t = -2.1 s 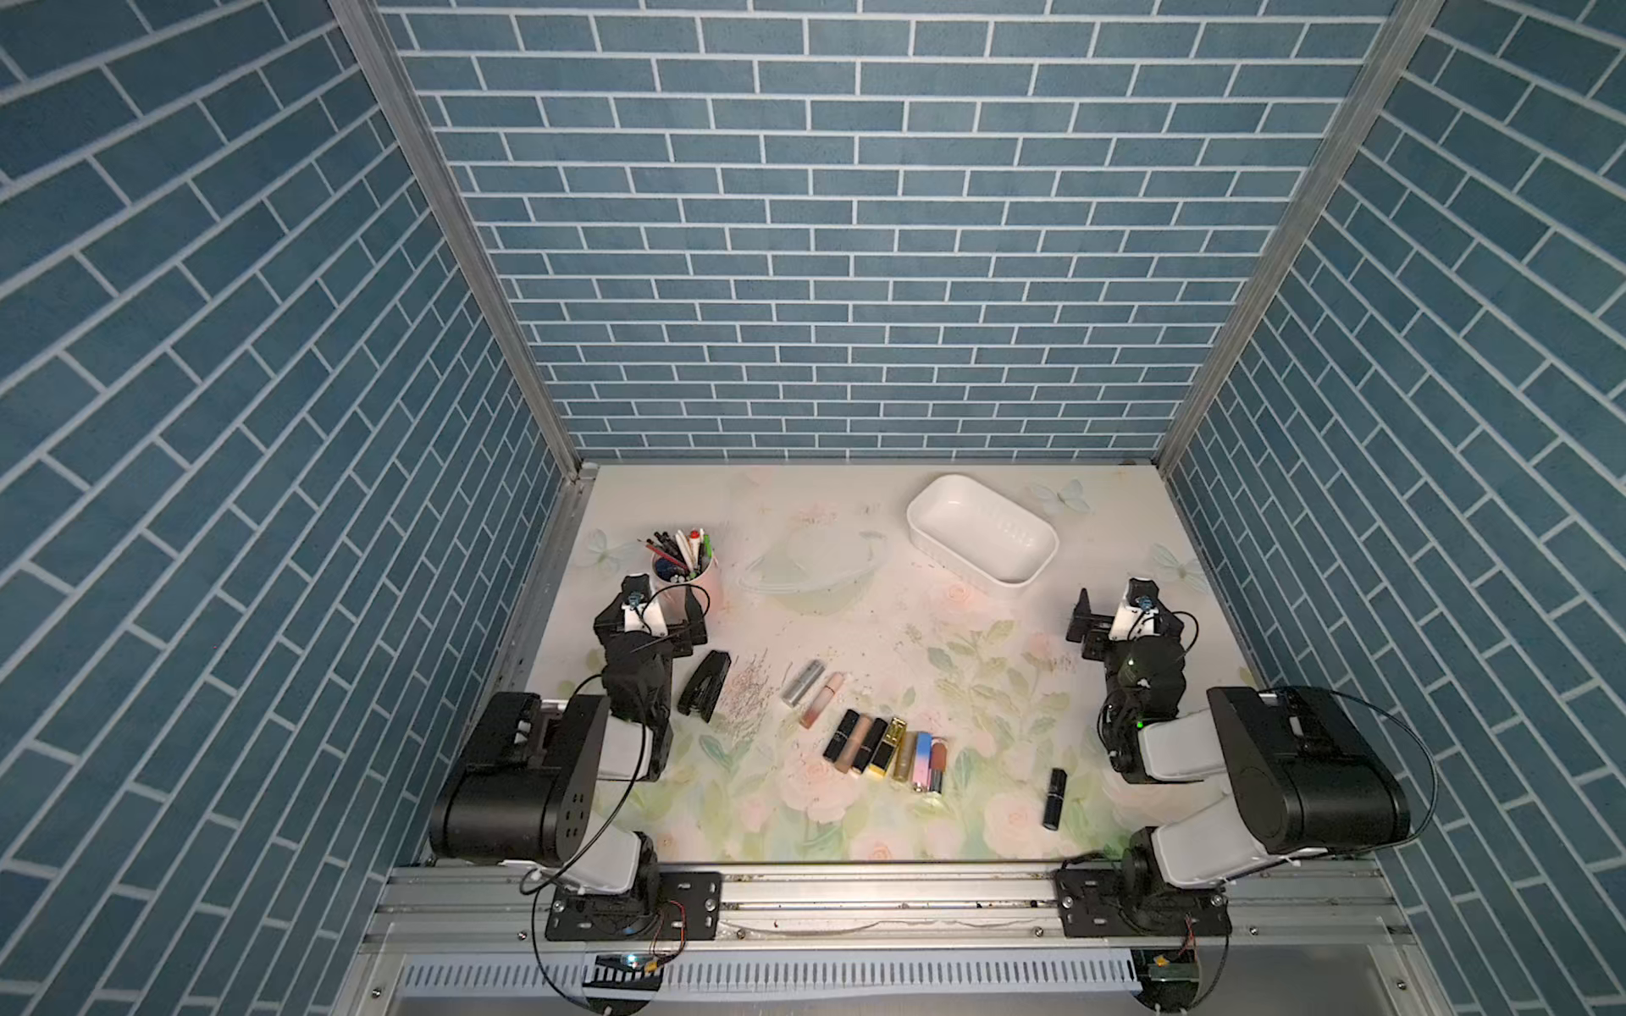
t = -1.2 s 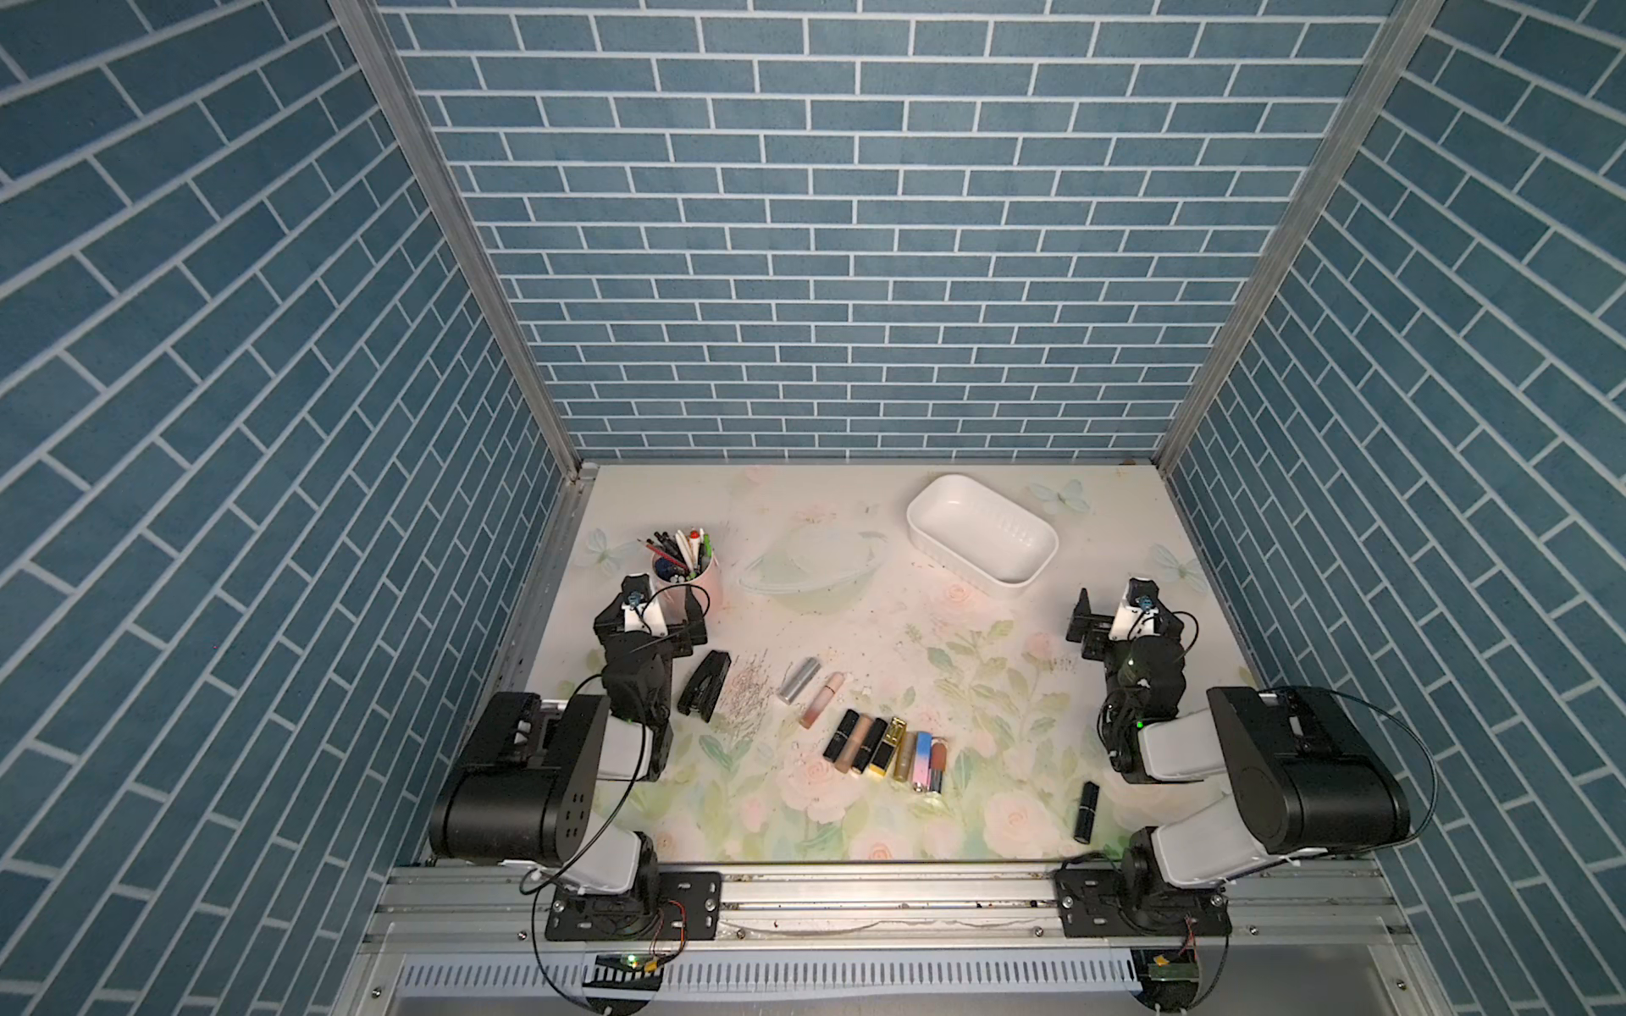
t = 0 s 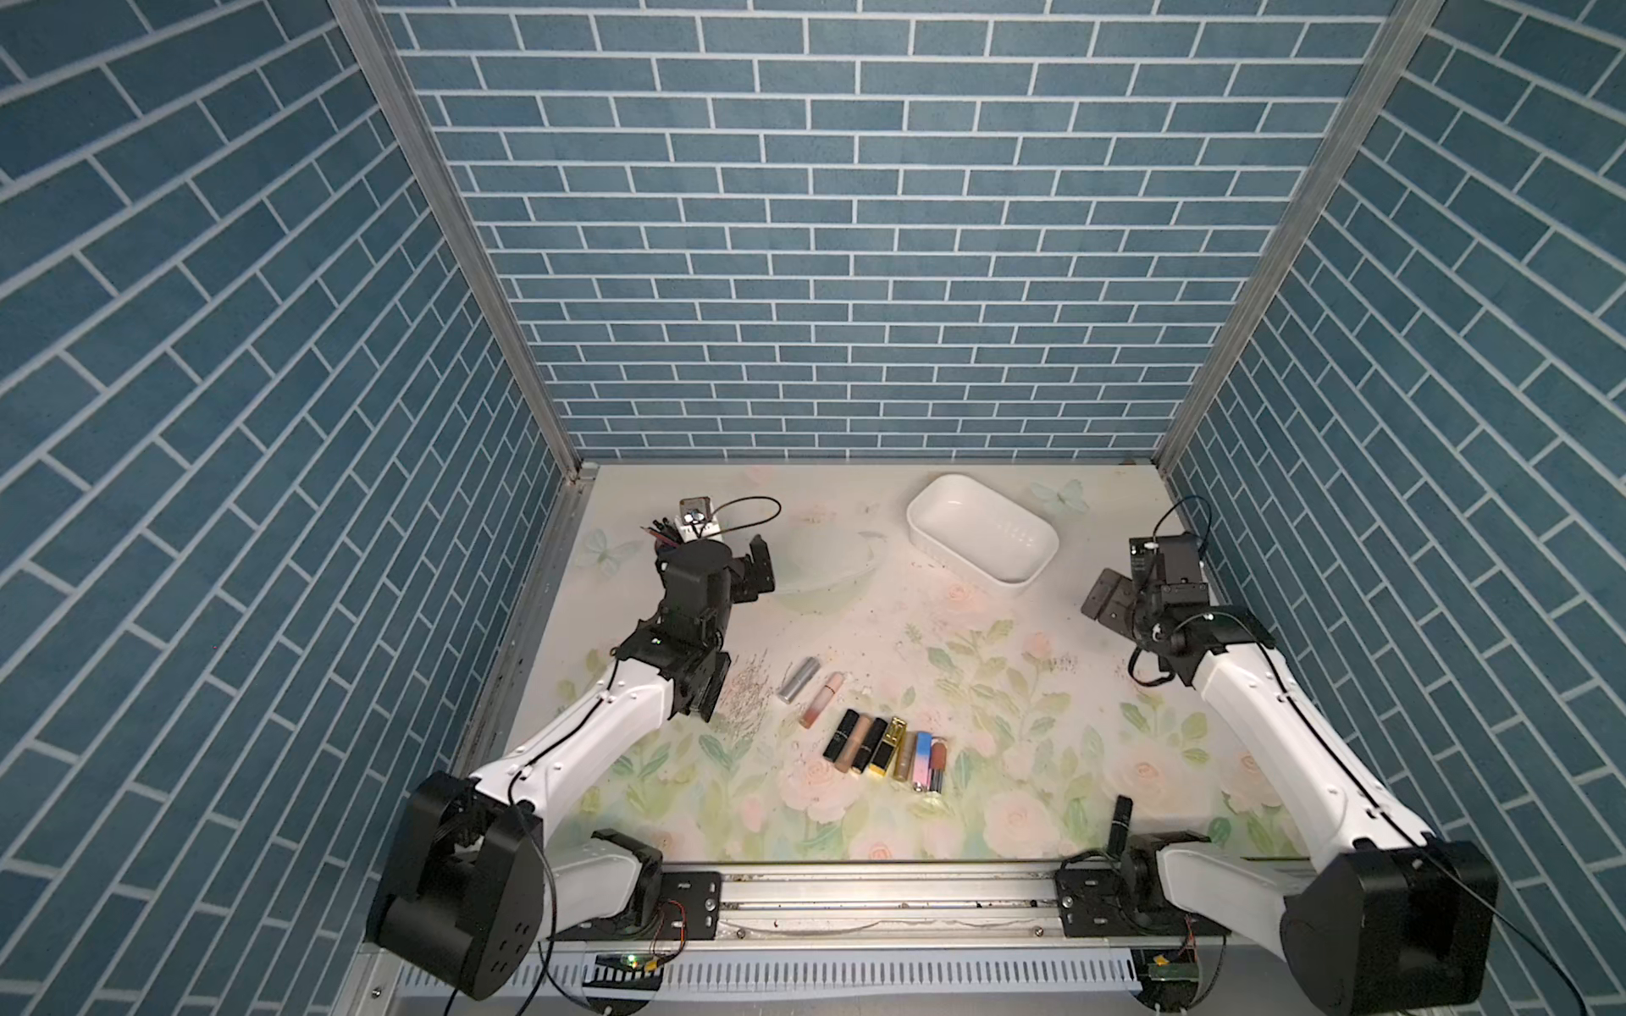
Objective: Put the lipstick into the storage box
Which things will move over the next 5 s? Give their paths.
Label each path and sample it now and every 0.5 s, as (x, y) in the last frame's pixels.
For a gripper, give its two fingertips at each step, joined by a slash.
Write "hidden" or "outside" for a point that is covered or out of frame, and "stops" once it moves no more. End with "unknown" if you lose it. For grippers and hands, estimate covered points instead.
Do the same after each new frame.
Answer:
black lipstick: (1118, 825) (1114, 825) (1100, 823) (1070, 810) (1054, 798) (1026, 748) (1008, 675) (1046, 615) stops
robot's left gripper: (691, 546)/(757, 538) (742, 589)/(805, 589) (741, 590)/(804, 590) (723, 582)/(789, 580) (719, 583)/(786, 581) (712, 588)/(778, 585) (738, 591)/(799, 589) (840, 527)/(896, 529) (886, 527)/(933, 534) (896, 524)/(928, 525) (899, 520)/(913, 520)
robot's right gripper: (1104, 594)/(1170, 628) (1076, 741)/(1143, 784) (1063, 764)/(1126, 814) (1061, 785)/(1115, 837) (1040, 780)/(1073, 809) (1031, 771)/(1043, 782) (1004, 662)/(1015, 673) (1049, 597)/(1059, 607) stops

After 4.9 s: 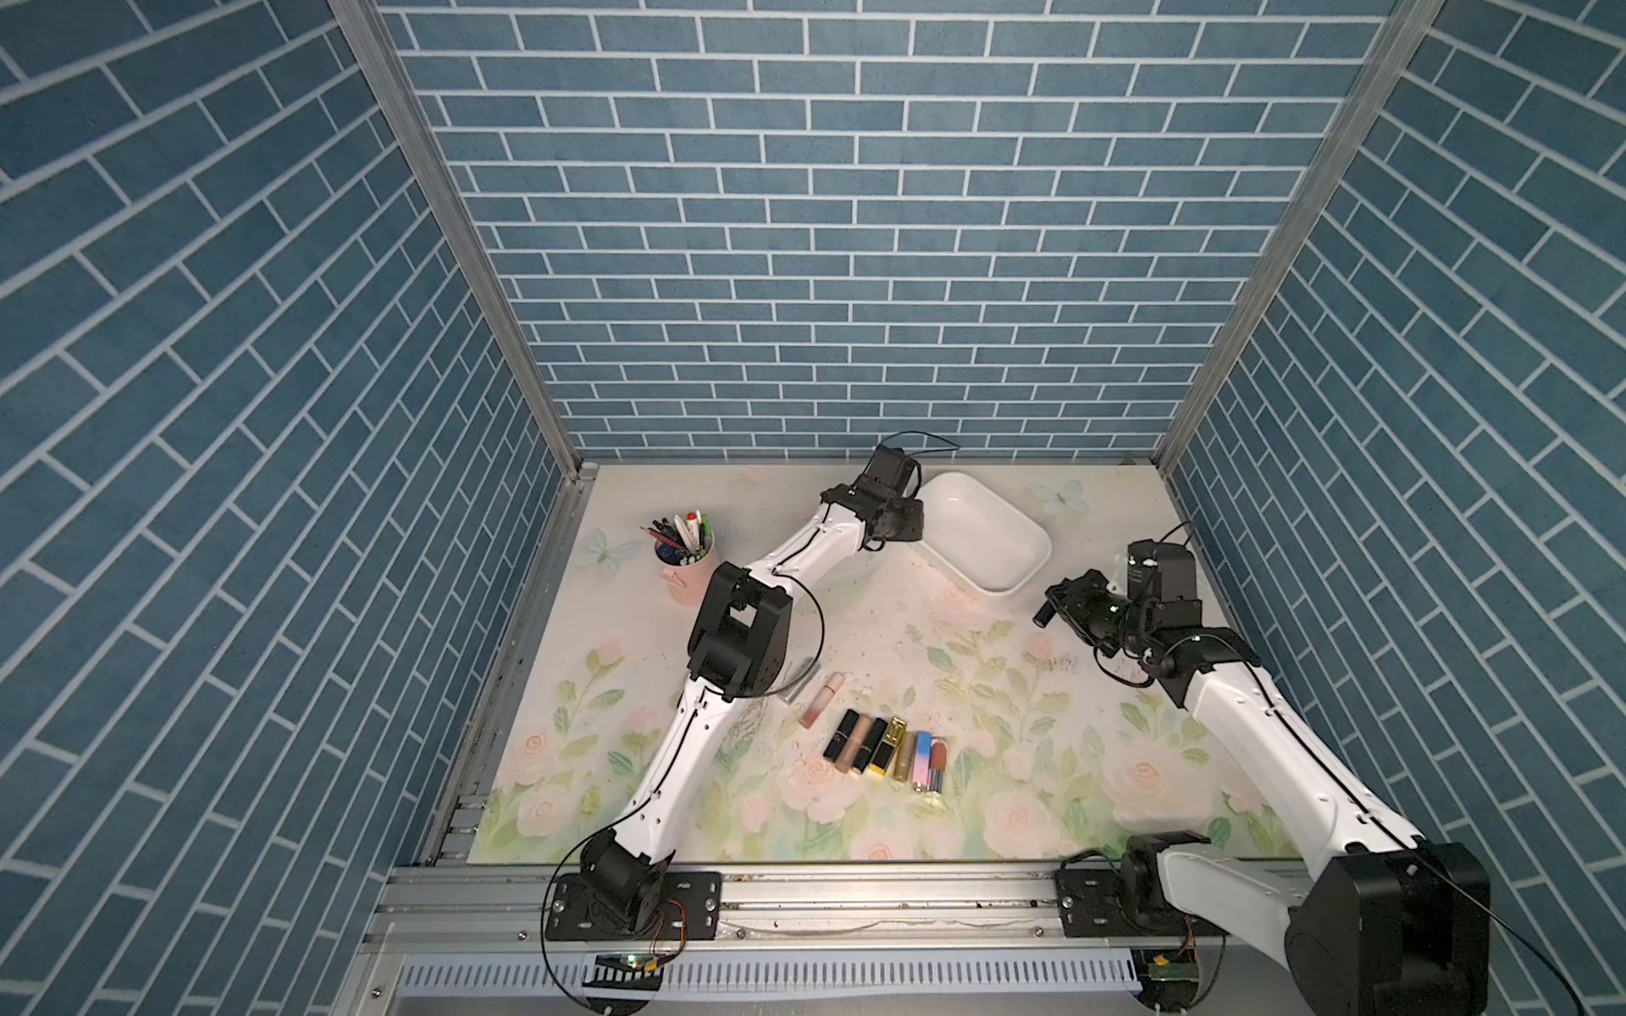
black lipstick: (1049, 607) (1049, 607) (1037, 610) (993, 603) (918, 584) (880, 585) (862, 588) stops
white storage box: (981, 533) (960, 561) (916, 587) (899, 618) stops
robot's left gripper: (899, 520)/(915, 520) (894, 526)/(899, 526) (842, 539)/(847, 539) (825, 580)/(837, 579) (815, 558)/(854, 556) (776, 545)/(825, 540) (756, 575)/(807, 570) (753, 588)/(805, 583) (752, 590)/(806, 585) (774, 619)/(826, 621) (802, 651)/(860, 659)
robot's right gripper: (1050, 592)/(1059, 601) (1050, 592)/(1058, 601) (1043, 593)/(1051, 602) (991, 592)/(999, 600) (911, 569)/(918, 578) (874, 573)/(880, 583) (862, 576)/(868, 586) (866, 578)/(873, 592) (857, 554)/(871, 574) (910, 583)/(936, 594) (940, 736)/(975, 740)

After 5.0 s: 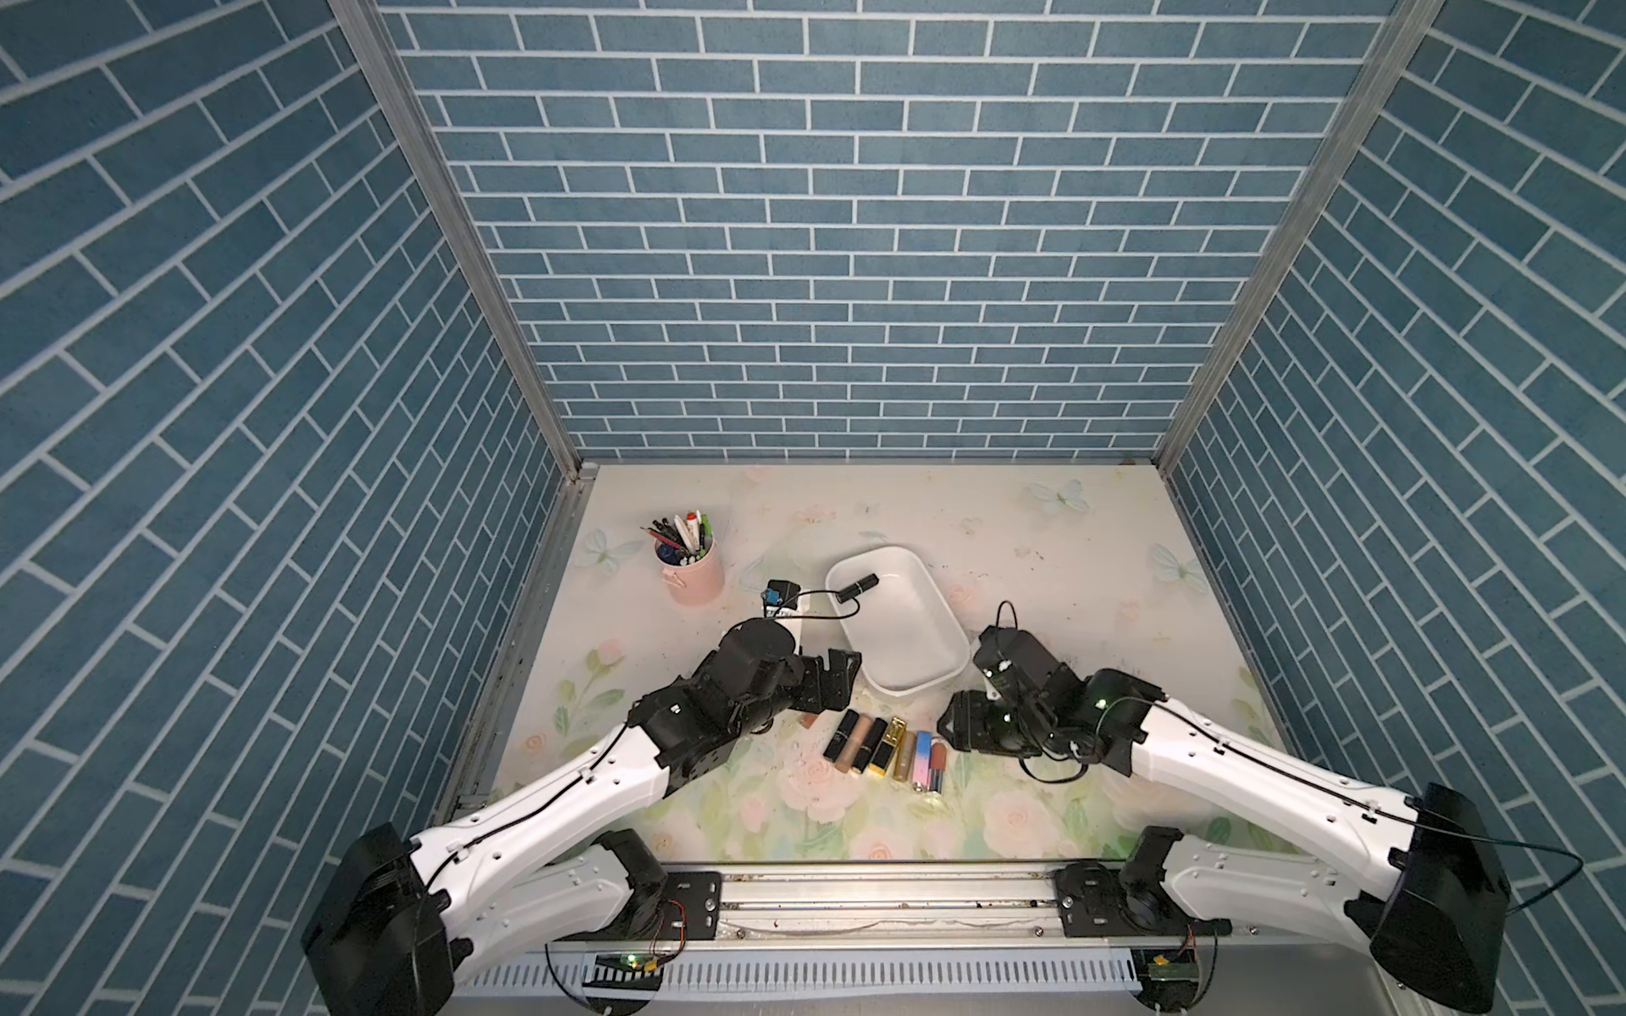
red lip gloss with silver cap: (938, 770) (938, 770) (938, 770) (938, 770) (940, 770) hidden hidden hidden hidden (965, 636) (927, 606)
robot's right gripper: (940, 727)/(974, 731) (938, 772)/(973, 774) (933, 768)/(964, 770) (934, 773)/(962, 774) (933, 774)/(959, 776) (937, 776)/(960, 777) (945, 773)/(961, 774) (973, 755)/(989, 757) (993, 718)/(1009, 723) (955, 647)/(969, 652) (913, 615)/(925, 621)

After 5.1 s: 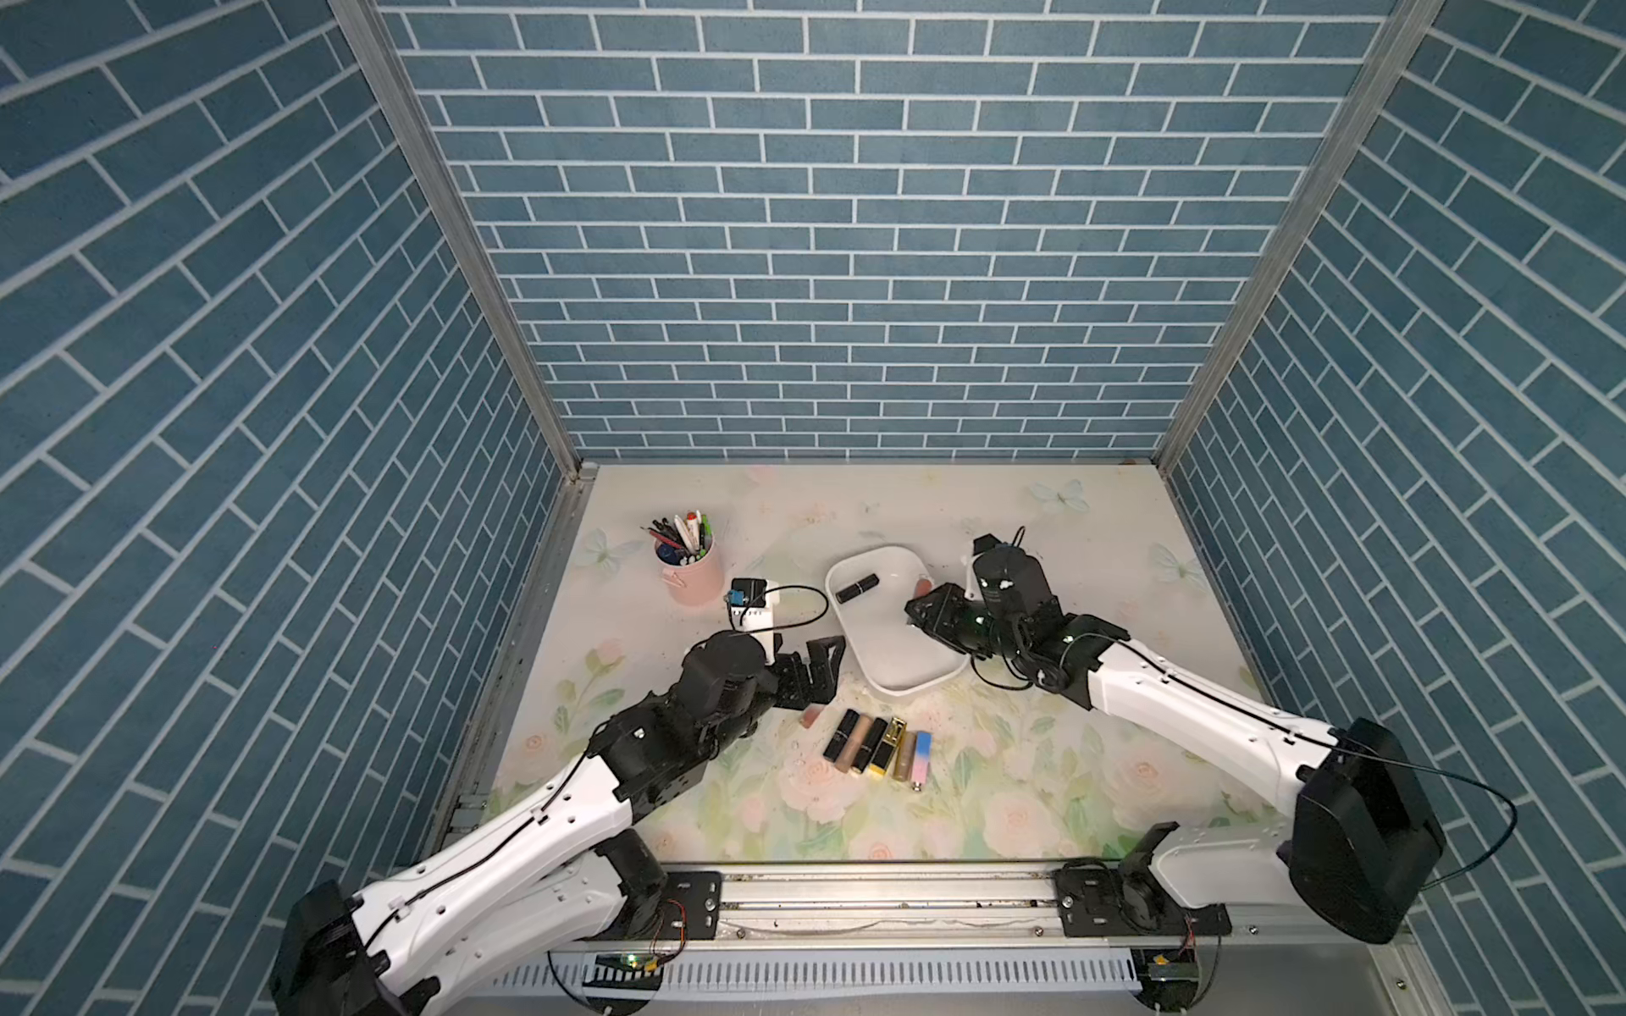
red lip gloss with silver cap: (920, 599) (894, 605) (879, 615) (871, 612) (868, 609) (865, 607) (865, 609) (870, 613) stops
robot's left gripper: (782, 638)/(844, 642) (766, 644)/(829, 646) (758, 648)/(822, 649) (752, 649)/(817, 650) (750, 650)/(815, 651) (745, 656)/(810, 656) (742, 661)/(807, 660) (742, 654)/(809, 656) (759, 660)/(809, 668) (775, 667)/(816, 677) (775, 674)/(809, 683)
robot's right gripper: (909, 607)/(920, 614) (883, 606)/(893, 614) (871, 617)/(879, 626) (860, 613)/(868, 623) (854, 609)/(863, 619) (851, 605)/(864, 622) (848, 591)/(865, 613) (858, 559)/(879, 577) (906, 593)/(933, 602) (918, 623)/(946, 631) (920, 630)/(948, 637)

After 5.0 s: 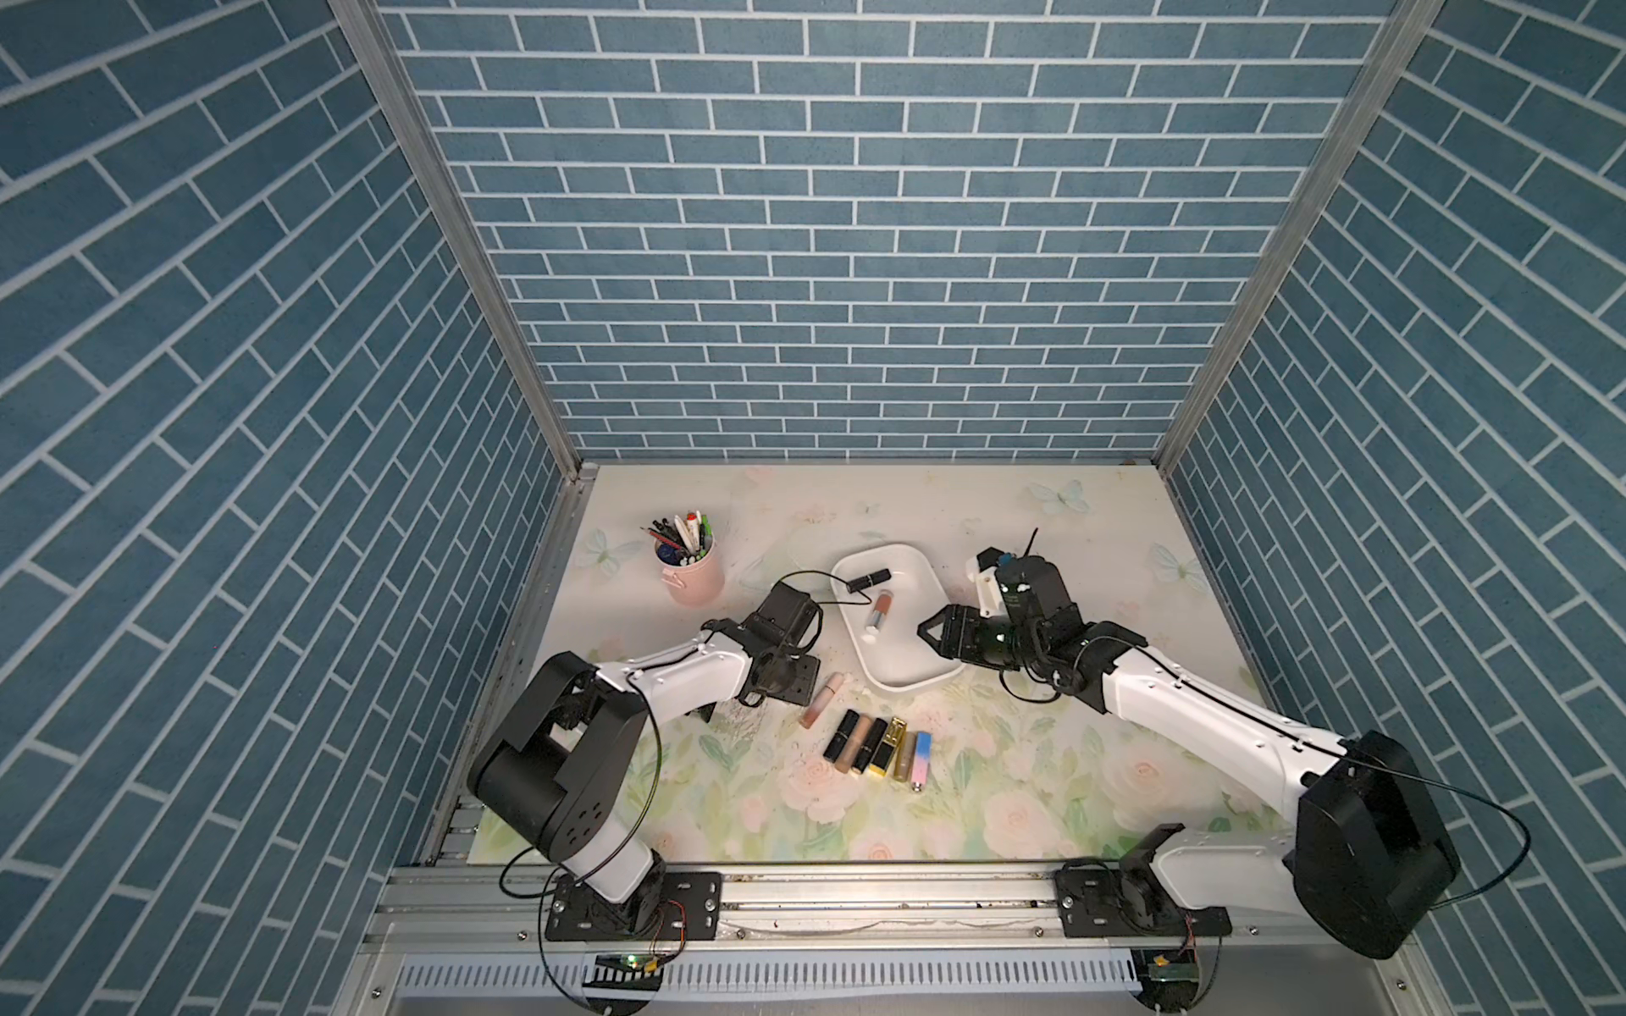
silver lipstick: hidden hidden hidden (819, 616) (854, 599) (854, 594) (854, 595) (856, 597) (890, 603) (903, 616) (902, 620)
robot's left gripper: (776, 675)/(808, 683) (780, 678)/(797, 682) (783, 667)/(799, 670) (834, 616)/(847, 619) (854, 608)/(863, 613) (850, 609)/(859, 613) (853, 612)/(862, 617) (851, 610)/(860, 615) (815, 594)/(858, 611) (766, 607)/(822, 620) (771, 636)/(828, 652)
robot's right gripper: (920, 630)/(948, 637) (920, 629)/(947, 636) (911, 611)/(941, 619) (892, 589)/(904, 586) (878, 592)/(882, 584) (861, 589)/(866, 581) (849, 587)/(858, 584) (845, 586)/(848, 585) (874, 572)/(879, 575) (905, 600)/(914, 607) (905, 600)/(915, 607)

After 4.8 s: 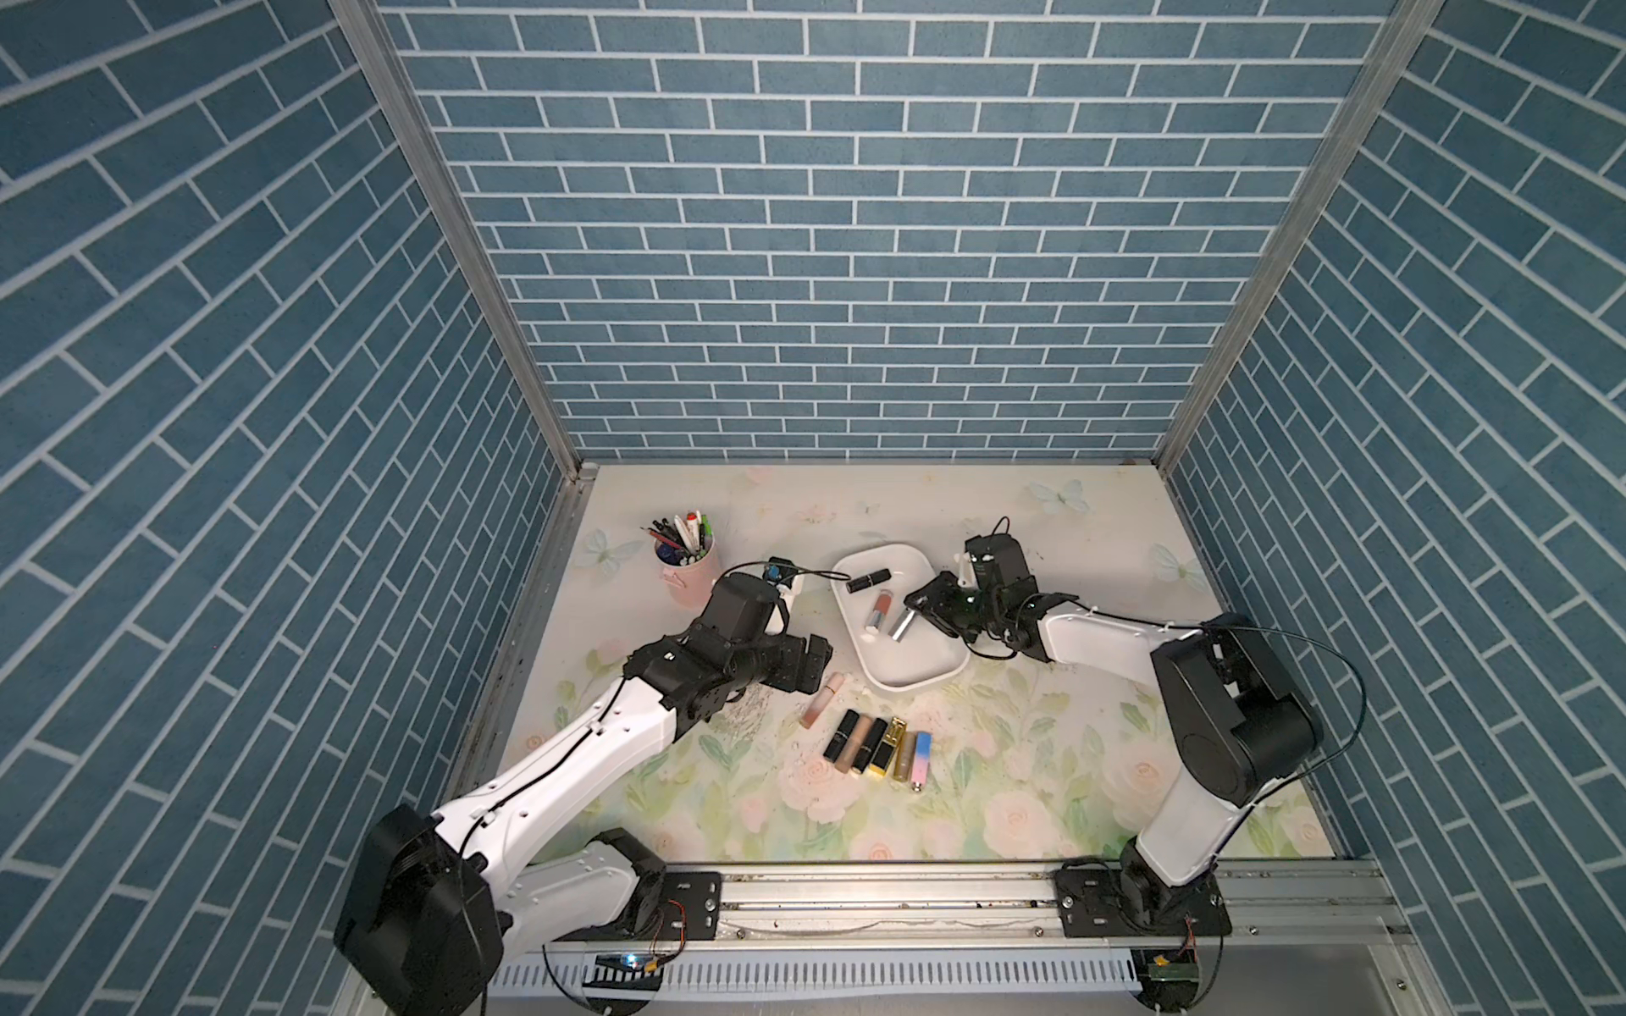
pink lip gloss: (821, 698) (821, 698) (821, 698) (821, 698) hidden hidden hidden hidden (828, 630) (879, 584) (887, 579)
robot's left gripper: (773, 635)/(830, 651) (769, 640)/(826, 658) (769, 641)/(826, 659) (775, 655)/(826, 672) (797, 685)/(832, 701) (794, 697)/(826, 711) (804, 704)/(825, 715) (807, 703)/(819, 709) (819, 644)/(831, 649) (872, 600)/(881, 605) (881, 598)/(890, 603)
robot's right gripper: (907, 600)/(916, 608) (898, 600)/(907, 608) (890, 594)/(908, 609) (888, 545)/(907, 558) (915, 576)/(937, 579) (924, 609)/(947, 612) (928, 613)/(951, 615) (929, 610)/(953, 613) (912, 597)/(938, 601) (901, 580)/(912, 574) (889, 582)/(895, 575)

